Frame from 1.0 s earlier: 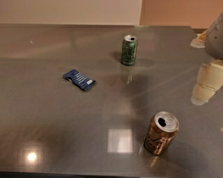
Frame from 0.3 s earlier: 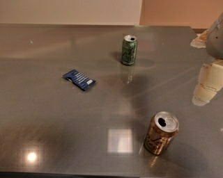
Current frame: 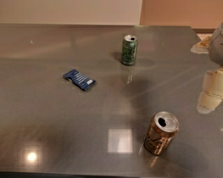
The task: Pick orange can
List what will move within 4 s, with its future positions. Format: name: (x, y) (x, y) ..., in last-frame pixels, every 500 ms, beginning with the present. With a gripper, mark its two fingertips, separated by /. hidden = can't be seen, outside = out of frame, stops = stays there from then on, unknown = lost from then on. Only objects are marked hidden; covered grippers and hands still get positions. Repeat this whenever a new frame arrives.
orange can: (161, 133) (161, 133) (161, 133) (161, 133) (161, 133) (161, 134) (162, 138) (160, 129) (142, 106)
robot gripper: (191, 50)/(200, 111) (187, 68)/(205, 135) (177, 81)/(199, 153) (163, 90)/(188, 168) (153, 95)/(177, 176) (148, 107)/(164, 163) (148, 118)/(155, 146) (144, 108)/(150, 136) (122, 84)/(128, 115)

